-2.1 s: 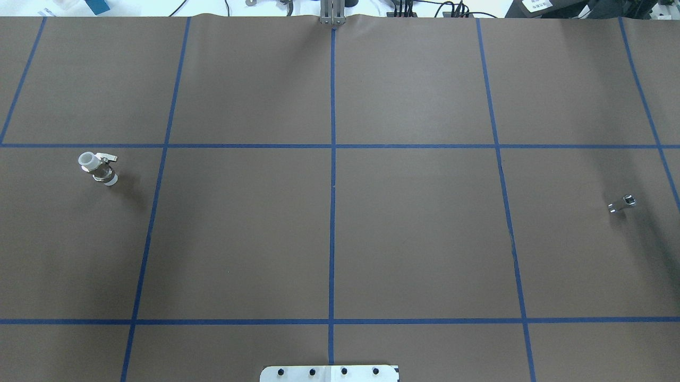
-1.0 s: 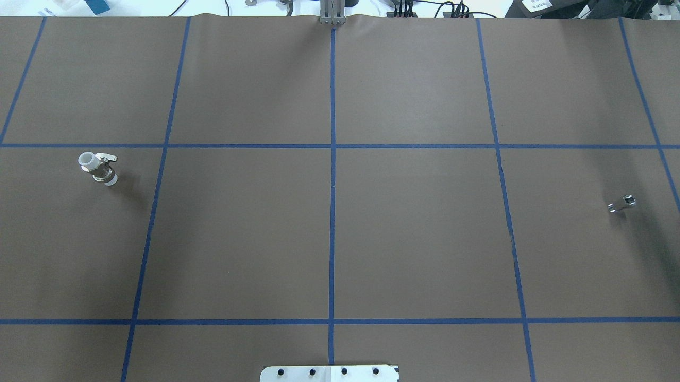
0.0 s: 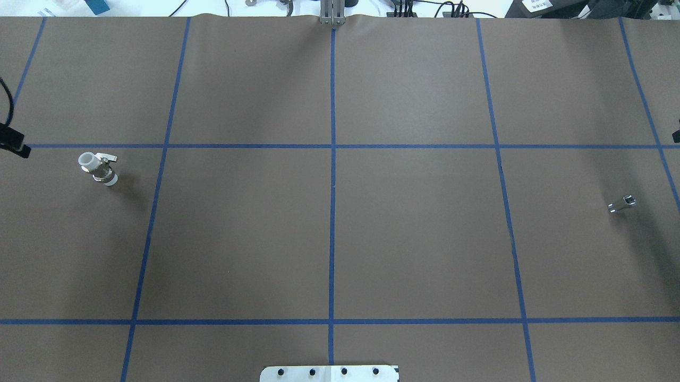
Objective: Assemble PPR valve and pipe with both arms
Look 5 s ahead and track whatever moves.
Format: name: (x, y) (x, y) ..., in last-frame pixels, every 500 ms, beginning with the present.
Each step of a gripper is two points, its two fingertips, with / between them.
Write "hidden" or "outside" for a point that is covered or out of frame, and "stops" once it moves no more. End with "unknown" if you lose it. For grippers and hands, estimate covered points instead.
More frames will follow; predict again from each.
white PPR valve with metal body: (99, 169) (99, 169) (99, 169) (99, 169) (102, 168) (128, 165) (207, 152) (277, 144) (319, 146) (336, 148) (336, 151)
robot's left gripper: outside/(26, 154) (42, 152)/(85, 157) (58, 154)/(98, 159) (71, 152)/(107, 157) (85, 161)/(100, 163) (99, 155)/(115, 155) (187, 138)/(204, 137) (280, 133)/(296, 132) (323, 137)/(338, 136) stops
robot's right gripper: (671, 137)/outside (663, 142)/outside (660, 140)/outside (659, 140)/outside (656, 142)/outside stops

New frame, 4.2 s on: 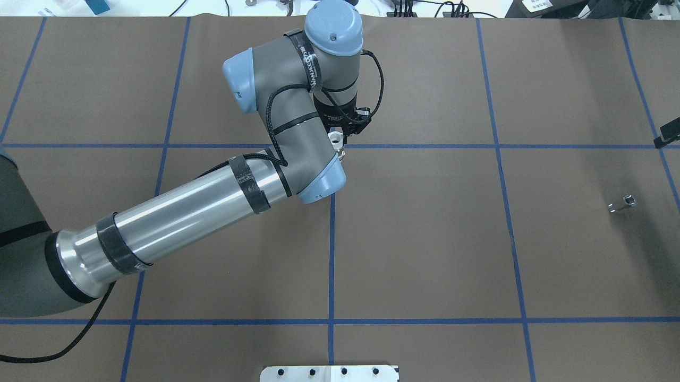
robot's left gripper: (326, 140)/(342, 139) (327, 141)/(342, 140) (325, 142)/(340, 141) (324, 145)/(341, 144) (314, 140)/(353, 138) (242, 154)/(286, 152) (125, 163)/(170, 167) (97, 164)/(141, 169) stops
robot's right gripper: (654, 142)/outside (654, 142)/outside (654, 142)/outside (654, 143)/outside (654, 143)/outside (649, 153)/outside (616, 182)/(653, 181) (614, 199)/(650, 196) (607, 195)/(642, 193) (608, 196)/(640, 194) (612, 197)/(628, 196)

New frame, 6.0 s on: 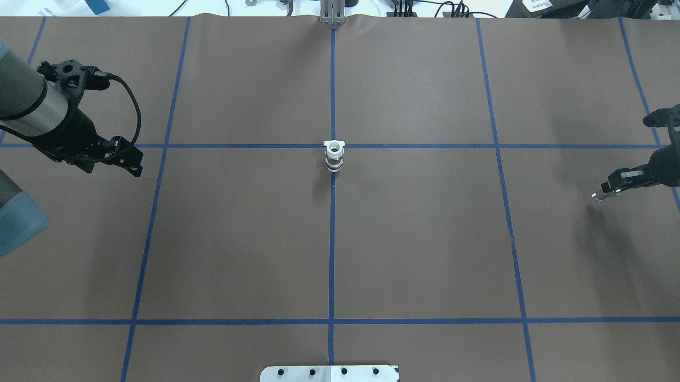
short metal pipe fitting: (605, 193) (509, 137) (406, 115) (352, 121) (334, 135) stops
robot's left gripper: (93, 169)/(138, 173) (63, 168)/(107, 176) (31, 162)/(74, 174) stops
robot's right gripper: (599, 184)/(609, 184) (522, 121)/(533, 122) (397, 103)/(409, 108) (342, 107)/(354, 112) (327, 128)/(339, 131) stops

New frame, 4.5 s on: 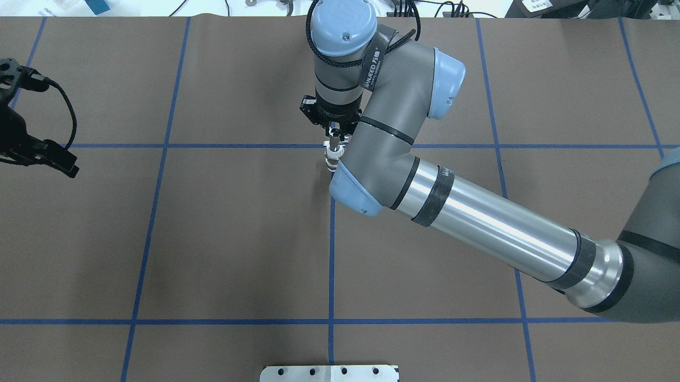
robot's left gripper: (31, 162)/(74, 173) (31, 162)/(74, 173) (31, 161)/(74, 172) (31, 162)/(74, 173) (30, 162)/(73, 173) (30, 162)/(73, 174) (30, 162)/(73, 174) (28, 161)/(71, 172) outside/(39, 174) outside outside
robot's right gripper: (329, 131)/(341, 135) (329, 130)/(341, 134) (330, 130)/(342, 134) (328, 132)/(340, 135) (328, 132)/(339, 136) (320, 127)/(351, 136) (316, 122)/(356, 133) (380, 118)/(421, 130) (503, 128)/(546, 130) (618, 131)/(660, 130) (669, 137)/outside

